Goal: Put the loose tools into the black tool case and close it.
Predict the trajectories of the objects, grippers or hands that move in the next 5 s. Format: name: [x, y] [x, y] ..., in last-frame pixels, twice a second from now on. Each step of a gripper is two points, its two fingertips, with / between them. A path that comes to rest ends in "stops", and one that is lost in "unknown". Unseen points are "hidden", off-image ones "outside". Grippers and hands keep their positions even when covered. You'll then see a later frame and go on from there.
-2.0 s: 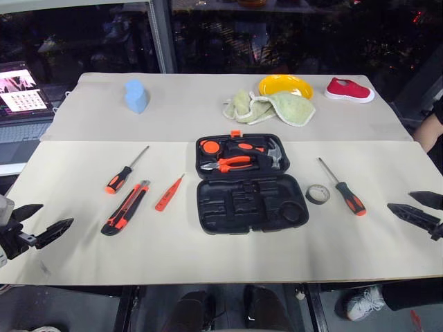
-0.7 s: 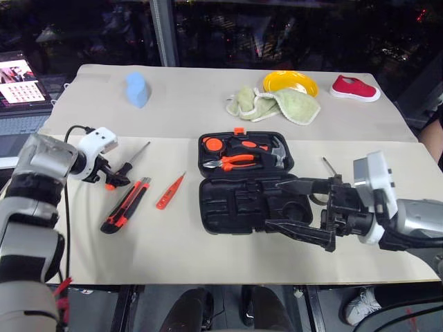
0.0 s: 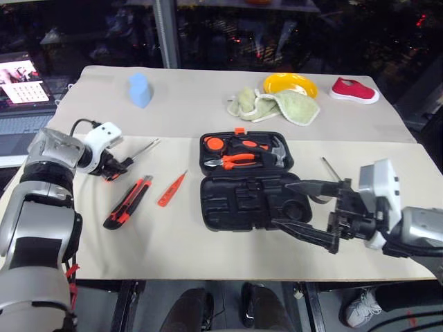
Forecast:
black and orange screwdriver: [129, 163] [222, 155] [242, 181] [239, 181] stops
left gripper: [127, 171]/[118, 165] [225, 160]/[214, 154] [235, 186]/[230, 178] [232, 186]/[228, 178] [234, 184]/[230, 177] [241, 181]/[236, 176] [243, 180]/[239, 176] [240, 183]/[236, 175] [226, 187]/[222, 170] [213, 192]/[208, 164] [208, 198]/[205, 165]
right gripper: [271, 221]/[284, 185] [289, 212]/[308, 182] [294, 196]/[317, 171] [297, 197]/[322, 174] [301, 202]/[326, 179] [300, 207]/[324, 183] [300, 207]/[324, 184] [311, 208]/[336, 187] [341, 210]/[369, 194] [372, 213]/[401, 202] [357, 209]/[381, 201]

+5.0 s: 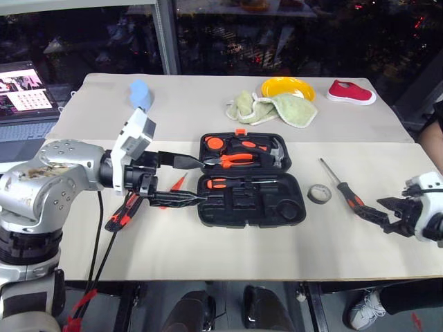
black and orange screwdriver: [237, 183] [234, 183] [230, 182] [234, 182] [230, 181] stops
black and orange screwdriver: [346, 191] [343, 190] [360, 142] [264, 178] [260, 184] [259, 185] stops
orange voltage tester pen: [173, 192] [169, 192] [165, 193] [169, 192] [165, 192] stops
black and orange utility knife: [129, 205] [125, 207] [122, 209] [123, 207] [120, 207] stops
roll of black tape: [319, 194] [316, 192] [311, 190] [318, 192] [313, 190] stops
left gripper: [208, 199]/[206, 165] [208, 199]/[204, 163] [204, 194]/[199, 161] [183, 200]/[183, 166] [181, 206]/[181, 172] [184, 204]/[183, 169] [187, 203]/[186, 167] [187, 204]/[189, 169] [187, 205]/[188, 170] [183, 205]/[182, 171] [161, 205]/[152, 177]
right gripper: [353, 208]/[377, 201] [345, 207]/[360, 203] [368, 169]/[379, 164] [288, 185]/[290, 172] [284, 187]/[284, 174] [283, 190]/[281, 168] [282, 192]/[278, 163] [262, 183]/[262, 175] [253, 184]/[254, 180] [250, 182]/[251, 177] [260, 174]/[263, 159]

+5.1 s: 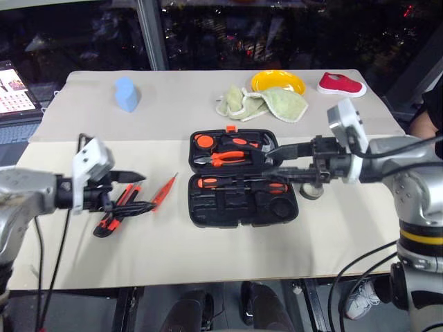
black and orange screwdriver: [228, 181] [230, 181] [233, 181] [234, 181] [235, 181] [236, 181] stops
black and orange screwdriver: [256, 187] [258, 188] [260, 188] [261, 188] [262, 189] [264, 189] [266, 189] stops
orange voltage tester pen: [163, 193] [165, 192] [168, 191] [169, 191] [170, 183] [192, 173] [227, 188] [231, 193] stops
black and orange utility knife: [118, 209] [120, 208] [123, 207] [124, 206] [125, 205] [127, 204] [130, 202] [132, 202] hidden [131, 202] [131, 201]
roll of black tape: [311, 190] [313, 191] [316, 192] [317, 192] [318, 192] [320, 193] [322, 193] stops
left gripper: [156, 205]/[146, 178] [151, 208]/[134, 188] [174, 197]/[157, 182] [173, 201]/[158, 187] [168, 189]/[160, 182] [186, 178]/[181, 171] [219, 192]/[216, 185] [223, 198]/[220, 188] [227, 196]/[225, 181] [233, 191]/[232, 176] [236, 189]/[234, 181]
right gripper: [262, 173]/[265, 155] [257, 202]/[260, 164] [251, 212]/[255, 171] [248, 207]/[258, 167] [250, 210]/[261, 171] [261, 215]/[273, 181] [267, 212]/[282, 183] [269, 205]/[287, 178] [270, 202]/[289, 175] stops

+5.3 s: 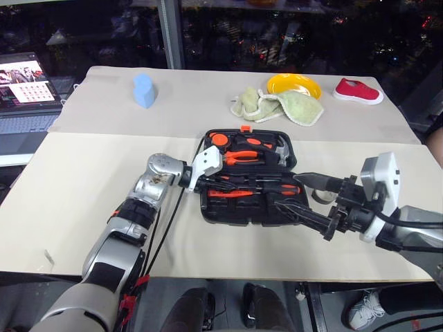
black and orange utility knife: [132, 201] [132, 201] [131, 202] [131, 202] [131, 203] [129, 202] [129, 199] [157, 195] [223, 207] [242, 210] [242, 211]
left gripper: [238, 188]/[236, 184] [238, 193]/[237, 189] [237, 192]/[236, 189] [185, 197]/[176, 187] [121, 203]/[101, 186] [121, 205]/[104, 190] [130, 204]/[116, 193] [158, 201]/[148, 191] [215, 213]/[210, 200] [233, 216]/[229, 203] [234, 214]/[233, 190]
right gripper: [274, 203]/[293, 176] [275, 201]/[293, 175] [275, 200]/[294, 174] [264, 204]/[277, 175] [251, 209]/[256, 176] [247, 213]/[252, 178] [244, 215]/[252, 180] [248, 219]/[259, 184] [267, 228]/[281, 195] [271, 227]/[288, 196] [270, 221]/[288, 191]

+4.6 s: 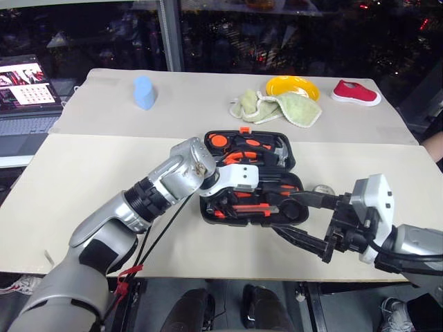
black and orange screwdriver: [240, 181] [240, 181] [243, 181] [241, 181] [239, 182] [238, 182] [238, 183] [239, 184] [236, 185] [234, 184] [231, 184]
black and orange screwdriver: [267, 190] [268, 189] [270, 190] [268, 190] [267, 190] [265, 190] [266, 190] [266, 191] [263, 191] [261, 191] [258, 190]
orange voltage tester pen: [230, 194] [230, 194] [233, 194] [231, 194] [229, 195] [228, 195] [228, 196] [229, 197] [226, 198] [223, 198] [221, 198]
black and orange utility knife: [243, 210] [242, 211] [244, 211] [241, 211] [240, 212] [238, 212] [239, 213] [239, 214] [237, 214] [235, 214] [233, 214]
roll of black tape: [323, 194] [323, 194] [325, 196] [323, 195] [322, 194] [320, 194] [320, 194] [321, 195] [317, 193] [315, 192] [312, 190]
left gripper: [235, 216]/[230, 203] [234, 213]/[234, 187] [243, 194]/[241, 190] [232, 199]/[229, 195] [233, 203]/[231, 199] [235, 207]/[233, 203] [223, 202]/[221, 192] [204, 189]/[201, 170] [197, 189]/[194, 162] [203, 196]/[200, 165] [210, 203]/[206, 169]
right gripper: [271, 226]/[289, 195] [269, 220]/[288, 190] [269, 220]/[287, 190] [265, 220]/[281, 191] [266, 222]/[282, 193] [266, 224]/[283, 195] [300, 232]/[321, 210] [355, 242]/[384, 232] [372, 240]/[400, 232] [344, 221]/[362, 208] [316, 203]/[323, 184]

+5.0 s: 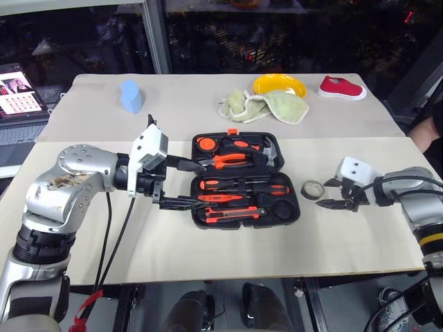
roll of black tape: [312, 190] [309, 190] [312, 191] [312, 193] [290, 205] [288, 209] stops
left gripper: [210, 203]/[206, 169] [210, 201]/[207, 166] [211, 200]/[208, 164] [214, 204]/[212, 168] [215, 214]/[219, 178] [218, 212]/[222, 176] [219, 211]/[223, 175] [214, 205]/[217, 175] [206, 195]/[205, 175] [197, 186]/[194, 176] [189, 186]/[186, 181]
right gripper: [316, 203]/[323, 184] [310, 203]/[315, 183] [304, 206]/[309, 188] [304, 201]/[308, 195] [281, 215]/[286, 208] [283, 215]/[289, 203] [284, 210]/[292, 193] [289, 202]/[296, 191] [298, 196]/[302, 188] [307, 189]/[309, 186] [302, 188]/[304, 186]

